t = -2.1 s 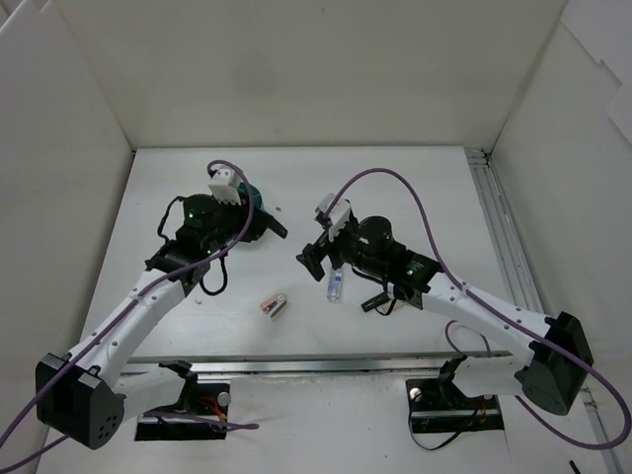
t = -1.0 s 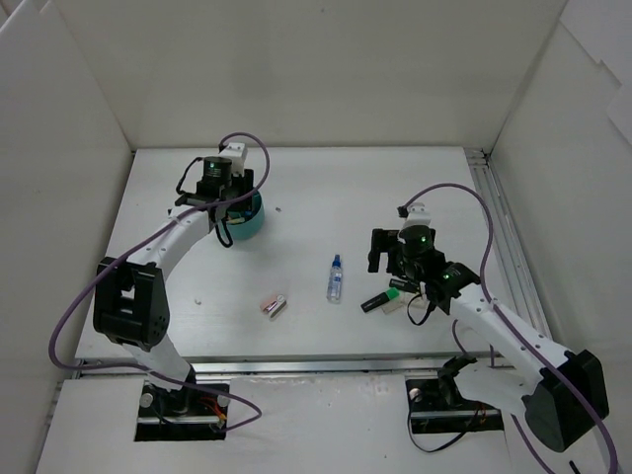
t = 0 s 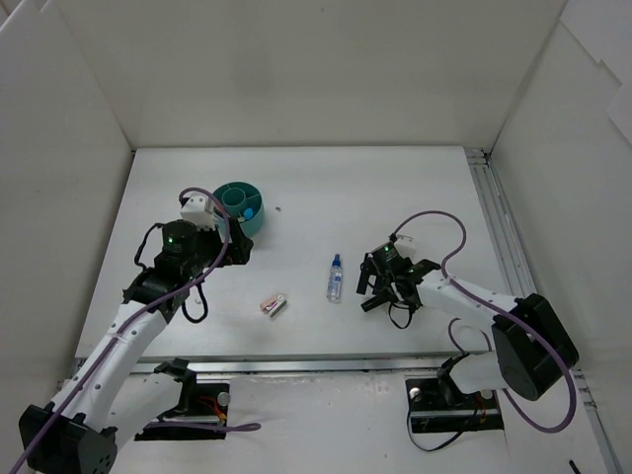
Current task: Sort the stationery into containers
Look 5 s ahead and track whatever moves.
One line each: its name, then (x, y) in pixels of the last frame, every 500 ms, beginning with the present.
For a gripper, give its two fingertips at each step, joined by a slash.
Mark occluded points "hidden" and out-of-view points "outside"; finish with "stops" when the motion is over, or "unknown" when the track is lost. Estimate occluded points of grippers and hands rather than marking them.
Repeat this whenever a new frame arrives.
green-capped highlighter: (380, 300) (381, 301) (382, 303) (376, 304) (355, 282) (337, 266) (319, 249) (280, 215) (254, 197) (250, 201) (253, 209)
robot's left gripper: (216, 243)/(251, 242) (215, 246)/(250, 244) (210, 250)/(245, 247) (213, 251)/(249, 249) (257, 253)/(285, 260) (299, 250)/(322, 257) (317, 246)/(323, 247) (301, 229)/(305, 229) (251, 172)/(256, 172) (252, 187)/(256, 188) (236, 194)/(261, 199)
robot's right gripper: (363, 290)/(397, 298) (359, 281)/(392, 286) (347, 289)/(380, 290) (369, 307)/(383, 308) (355, 292)/(364, 290) (325, 273)/(332, 268) (316, 263)/(323, 257) (308, 254)/(340, 235) (352, 244)/(388, 235) (383, 244)/(420, 244) (398, 249)/(432, 259)

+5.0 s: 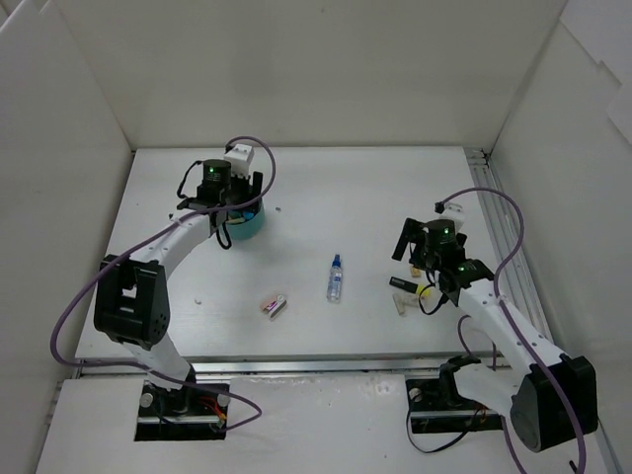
yellow-capped highlighter: (410, 287) (410, 287) (404, 282) (391, 276) (382, 272) (371, 268) (325, 251) (308, 248) (300, 246) (277, 225) (250, 195)
robot's left gripper: (237, 194)/(260, 199) (228, 194)/(263, 201) (224, 226)/(258, 229) (222, 226)/(257, 228) (214, 228)/(250, 229) (223, 231)/(257, 235) (281, 236)/(301, 250) (292, 234)/(311, 242) (308, 234)/(311, 235) (260, 195)/(264, 196) (253, 174)/(256, 175)
robot's right gripper: (398, 247)/(433, 257) (397, 280)/(428, 296) (394, 272)/(423, 291) (384, 259)/(408, 272) (370, 274)/(387, 278) (370, 268)/(379, 268) (322, 256)/(328, 251) (304, 257)/(310, 251) (303, 255)/(311, 247) (322, 254)/(351, 234) (340, 263)/(370, 245)

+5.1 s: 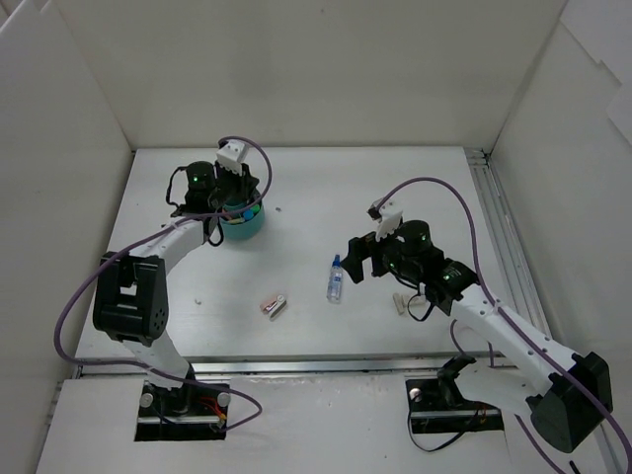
yellow-capped highlighter: (245, 190) (248, 194) (254, 206) (253, 208) (252, 207) hidden hidden hidden hidden (252, 207) (252, 207)
clear bottle with blue cap: (335, 279) (335, 279) (335, 279) (335, 279) (335, 279) (324, 278) (307, 275) (295, 270) (285, 254) (242, 208) (226, 187)
robot's left gripper: (253, 178)/(257, 179) (251, 178)/(255, 180) (248, 190)/(259, 194) (222, 166)/(257, 178) (208, 237)/(243, 235) (208, 246)/(242, 242) (250, 248)/(276, 248) (285, 250)/(302, 251) (295, 237)/(301, 238) (231, 182)/(239, 181) (220, 168)/(228, 168)
robot's right gripper: (342, 262)/(372, 246) (346, 260)/(376, 245) (349, 262)/(379, 247) (355, 262)/(388, 253) (328, 285)/(362, 280) (331, 290)/(341, 288) (305, 283)/(314, 278) (291, 280)/(299, 272) (288, 271)/(303, 259) (301, 251)/(334, 235) (356, 238)/(392, 233)

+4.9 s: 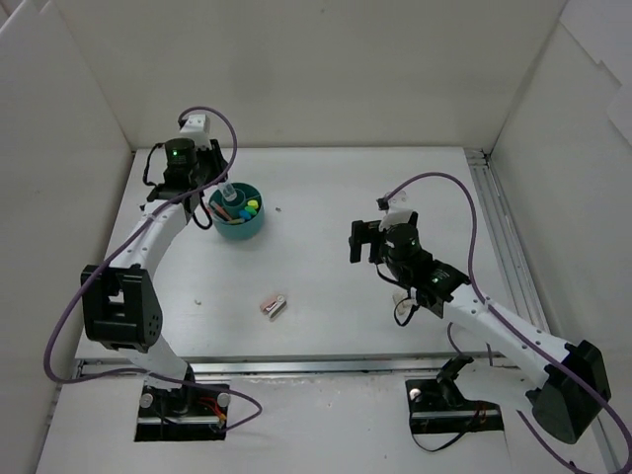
small pink stapler: (274, 305) (274, 305) (274, 305) (274, 307) (274, 307) (276, 302) (280, 265) hidden hidden (217, 170) (215, 171)
robot's left gripper: (218, 165)/(226, 164) (223, 172)/(232, 172) (212, 179)/(241, 177) (188, 240)/(224, 232) (187, 275)/(222, 263) (195, 275)/(228, 265) (239, 259)/(263, 253) (265, 251)/(285, 248) (277, 237)/(283, 237) (215, 168)/(222, 167) (209, 157)/(216, 156)
robot's right gripper: (350, 238)/(387, 232) (372, 242)/(408, 242) (346, 269)/(377, 252) (295, 312)/(305, 278) (277, 318)/(279, 286) (281, 312)/(282, 302) (281, 270)/(288, 260) (277, 262)/(286, 254) (273, 257)/(293, 244) (307, 232)/(341, 216) (356, 219)/(393, 214)

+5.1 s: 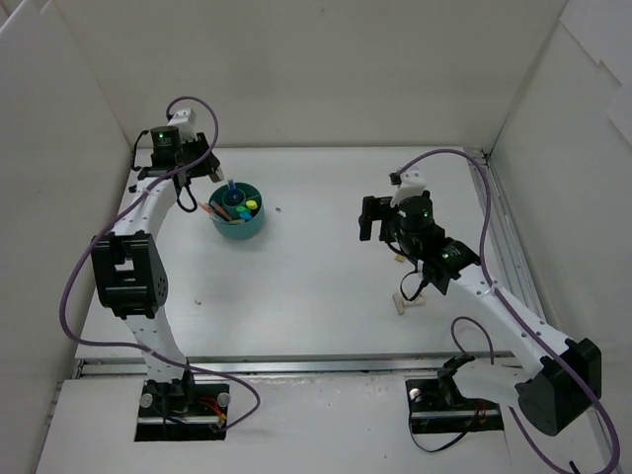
small pink stapler: (214, 171) (220, 189) hidden hidden hidden hidden hidden hidden hidden hidden hidden
white rectangular eraser: (414, 300) (414, 300) (414, 300) (414, 300) (411, 298) (408, 295) (387, 273) (352, 234) (327, 206) hidden (282, 186)
robot's left gripper: (211, 164)/(218, 162) (216, 187)/(223, 185) (205, 191)/(227, 185) (187, 183)/(222, 174) (199, 204)/(234, 197) (200, 200)/(235, 194) (217, 198)/(249, 196) (288, 209)/(312, 216) (306, 207)/(324, 212) (314, 204)/(319, 206) (279, 192)/(282, 192)
robot's right gripper: (360, 218)/(397, 214) (381, 212)/(419, 213) (395, 225)/(432, 235) (387, 275)/(420, 290) (403, 290)/(427, 308) (405, 290)/(419, 300) (380, 253)/(389, 254) (339, 204)/(346, 208) (322, 194)/(329, 199) (311, 195)/(318, 200) (308, 176)/(327, 188)

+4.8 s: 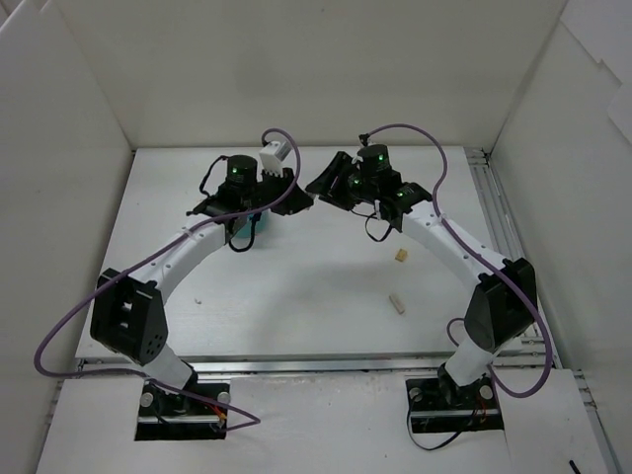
white rectangular eraser: (310, 197) (230, 167) (214, 180) (220, 184) (223, 196) (228, 202) (228, 202) hidden hidden hidden hidden
narrow grey-white eraser: (397, 304) (397, 304) (397, 304) (397, 304) (397, 304) (397, 304) (397, 304) (376, 282) (353, 259) (330, 236) (321, 228)
robot's left gripper: (307, 200)/(310, 201) (220, 177)/(224, 177) (211, 188)/(214, 189) (216, 191)/(219, 192) (221, 193)/(229, 196) (213, 185)/(238, 195) (189, 155)/(224, 165) (192, 203)/(227, 206) (233, 212)/(262, 218) (310, 237)/(323, 259) (316, 232)/(324, 245)
robot's right gripper: (308, 189)/(319, 196) (331, 167)/(355, 179) (359, 192)/(388, 203) (369, 194)/(399, 205) (371, 200)/(401, 211) (376, 210)/(408, 222) (379, 281)/(413, 290) (389, 302)/(399, 304) (386, 283)/(389, 283) (333, 233)/(334, 232) (324, 224)/(324, 223)

